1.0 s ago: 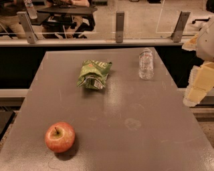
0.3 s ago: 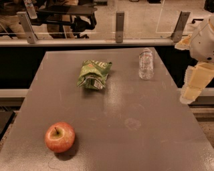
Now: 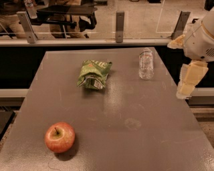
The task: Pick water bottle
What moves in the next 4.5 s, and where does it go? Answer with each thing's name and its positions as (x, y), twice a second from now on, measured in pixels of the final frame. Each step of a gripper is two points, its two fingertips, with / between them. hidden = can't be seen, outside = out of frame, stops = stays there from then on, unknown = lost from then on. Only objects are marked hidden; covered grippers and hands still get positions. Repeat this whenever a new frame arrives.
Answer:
clear plastic water bottle: (146, 64) (146, 64) (146, 64) (146, 64) (146, 64) (147, 64) (147, 64) (148, 61) (148, 52) (150, 41)
robot gripper: (168, 46)/(181, 98) (156, 46)/(177, 91) (144, 46)/(174, 84) (138, 49)/(173, 79) (131, 52)/(172, 74) (130, 58)/(167, 72) (138, 66)/(156, 71) (138, 63)/(156, 67) (140, 53)/(157, 57) (141, 40)/(160, 45)

